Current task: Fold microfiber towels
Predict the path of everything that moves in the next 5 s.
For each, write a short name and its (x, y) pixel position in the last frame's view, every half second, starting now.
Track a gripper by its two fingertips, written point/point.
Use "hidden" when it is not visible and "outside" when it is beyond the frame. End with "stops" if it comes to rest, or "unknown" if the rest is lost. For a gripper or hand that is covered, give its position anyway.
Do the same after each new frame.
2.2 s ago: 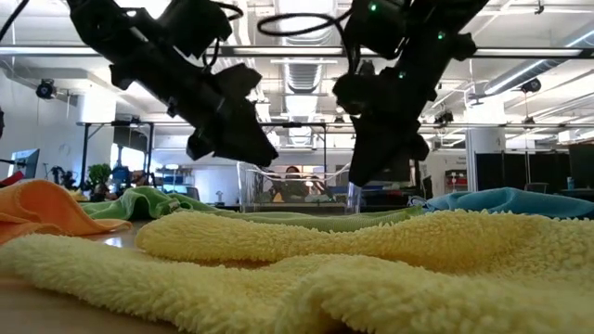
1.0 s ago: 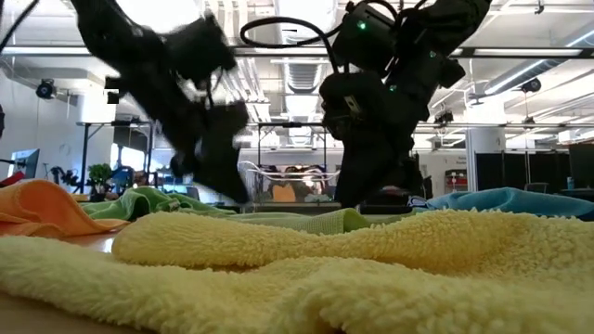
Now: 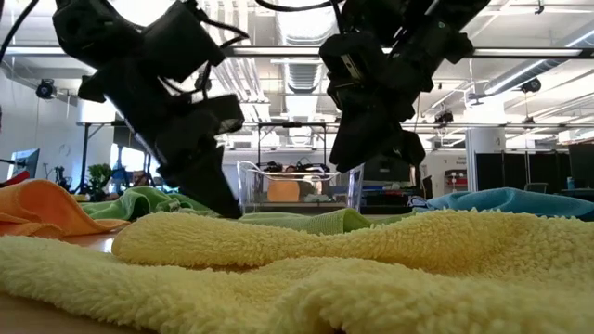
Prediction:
light green microfiber towel: (302, 222) (279, 221) (257, 220) (241, 219) stops
robot's left gripper: (235, 219)/(237, 218) (222, 231)/(222, 234) (199, 227)/(194, 232) (182, 211)/(176, 217) (184, 164)/(175, 163) (181, 167)/(174, 164) (163, 174)/(158, 168) (192, 109)/(190, 92) (196, 151)/(179, 142) (191, 193)/(167, 194) (184, 231)/(153, 242)
robot's right gripper: (334, 165)/(339, 171) (334, 166)/(339, 172) (337, 169)/(342, 174) (338, 170)/(343, 175) (338, 169)/(342, 175) (335, 164)/(339, 173) (298, 137)/(292, 140) (287, 134)/(281, 137) (299, 146)/(288, 147) (285, 176)/(273, 173) (290, 221)/(275, 215)

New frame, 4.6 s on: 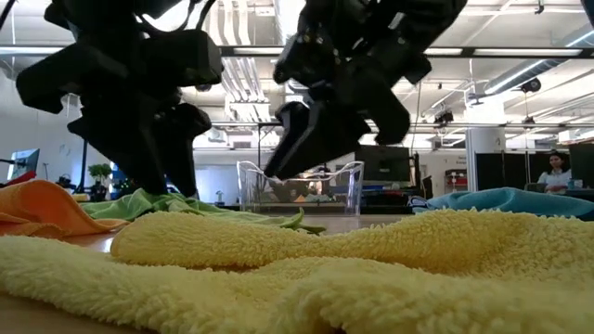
light green microfiber towel: (237, 218) (238, 218) (239, 218) (244, 215) (251, 196) (244, 174) (223, 174) (231, 192) (239, 196) (241, 200) (240, 203)
robot's left gripper: (190, 194)/(165, 195) (186, 235)/(156, 246) (182, 240)/(162, 250) (187, 238)/(180, 242) (186, 201)/(185, 201) (169, 110)/(169, 107) (170, 144)/(171, 143) (179, 166)/(180, 166) (176, 180)/(177, 180) (180, 179)/(181, 179) (173, 175)/(180, 173)
robot's right gripper: (277, 177)/(266, 175) (291, 220)/(276, 215) (309, 234)/(294, 226) (303, 231)/(301, 230) (318, 196)/(318, 196) (320, 132)/(320, 132) (282, 150)/(282, 150) (273, 174)/(273, 175) (267, 170)/(267, 170) (261, 187)/(261, 187) (260, 191)/(260, 191)

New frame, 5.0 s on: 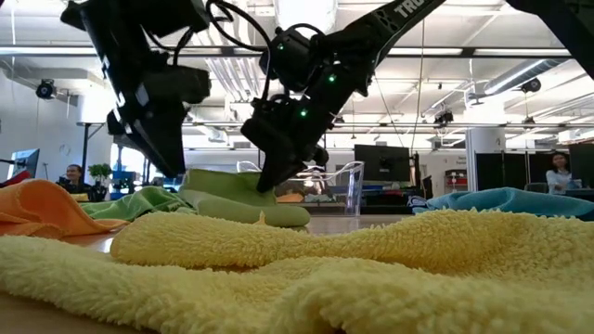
robot's left gripper: (173, 175)/(180, 173) (176, 136)/(183, 128) (176, 139)/(182, 131) (176, 143)/(183, 137) (193, 177)/(202, 175) (200, 202)/(208, 201) (185, 219)/(194, 218) (186, 211)/(196, 208) (202, 152)/(211, 145) (191, 128)/(197, 124) (188, 133)/(193, 129)
robot's right gripper: (260, 191)/(260, 191) (255, 184)/(255, 184) (250, 181)/(253, 181) (269, 161)/(277, 163) (301, 130)/(305, 133) (312, 97)/(315, 100) (320, 99)/(323, 102) (323, 97)/(327, 101) (302, 102)/(306, 108) (257, 138)/(263, 143) (241, 191)/(248, 195)

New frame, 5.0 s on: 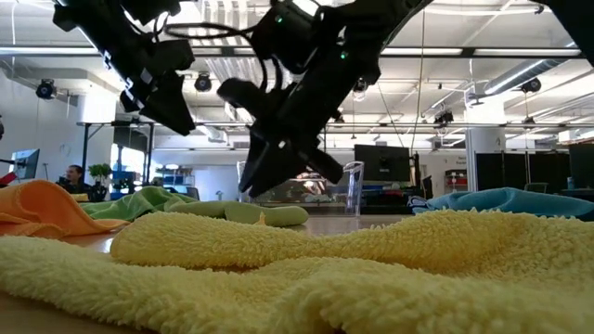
light green microfiber towel: (237, 213) (240, 212) (301, 214) (317, 214) stops
robot's left gripper: (188, 133)/(193, 129) (185, 137)/(190, 134) (188, 144)/(192, 140) (193, 162)/(197, 159) (207, 167)/(210, 165) (243, 141)/(247, 138) (255, 119)/(262, 113) (276, 127)/(274, 123) (293, 181)/(284, 191) (289, 217)/(279, 233) (286, 224)/(280, 236)
robot's right gripper: (241, 191)/(248, 195) (253, 223)/(260, 227) (355, 226)/(356, 225) (361, 166)/(361, 167) (393, 132)/(394, 134) (404, 149)/(405, 153) (385, 135)/(384, 144) (372, 172)/(363, 175) (366, 207)/(358, 202) (370, 216)/(362, 210) (372, 236)/(365, 229)

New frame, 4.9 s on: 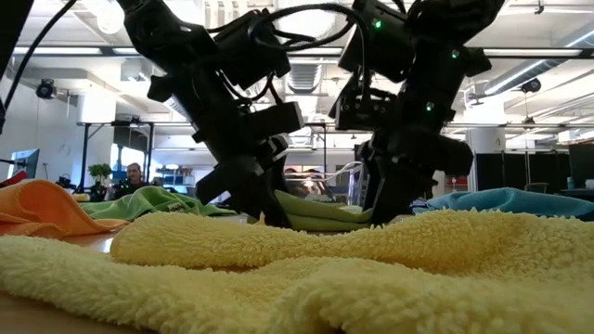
light green microfiber towel: (317, 214) (316, 206) (314, 198) (297, 158) (288, 120) (297, 119) (303, 133) (298, 161) (296, 171) stops
robot's left gripper: (289, 220)/(283, 234) (283, 230)/(282, 232) (287, 210)/(287, 210) (276, 126)/(275, 126) (269, 87)/(269, 87) (279, 94)/(280, 94) (289, 113)/(289, 113) (285, 139)/(285, 139) (276, 166)/(276, 166) (276, 171)/(276, 172) (275, 157)/(275, 158)
robot's right gripper: (373, 232)/(366, 224) (365, 234)/(362, 228) (366, 214)/(366, 214) (327, 126)/(327, 127) (306, 87)/(306, 87) (313, 88)/(313, 88) (316, 110)/(316, 110) (313, 137)/(313, 137) (324, 159)/(324, 159) (328, 168)/(329, 168) (325, 167)/(326, 167)

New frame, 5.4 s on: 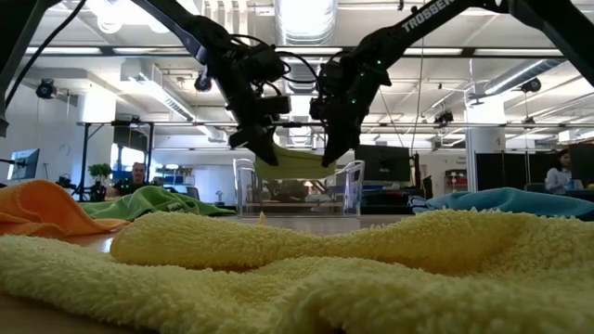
light green microfiber towel: (295, 165) (291, 186) (291, 180) (293, 184) (294, 188) (300, 196) stops
robot's left gripper: (273, 163)/(273, 164) (272, 167)/(272, 167) (274, 158)/(274, 159) (272, 165)/(272, 165) (274, 163)/(273, 165) (270, 162)/(268, 167) (253, 140)/(256, 142) (223, 159)/(227, 160) (218, 152)/(222, 152) (211, 113)/(216, 112) (210, 120)/(215, 120)
robot's right gripper: (326, 168)/(326, 168) (328, 174)/(328, 174) (325, 167)/(325, 167) (326, 177)/(326, 177) (324, 178)/(325, 178) (327, 177)/(329, 178) (311, 160)/(313, 163) (309, 171)/(309, 171) (299, 145)/(299, 145) (305, 169)/(305, 169) (300, 190)/(300, 190)

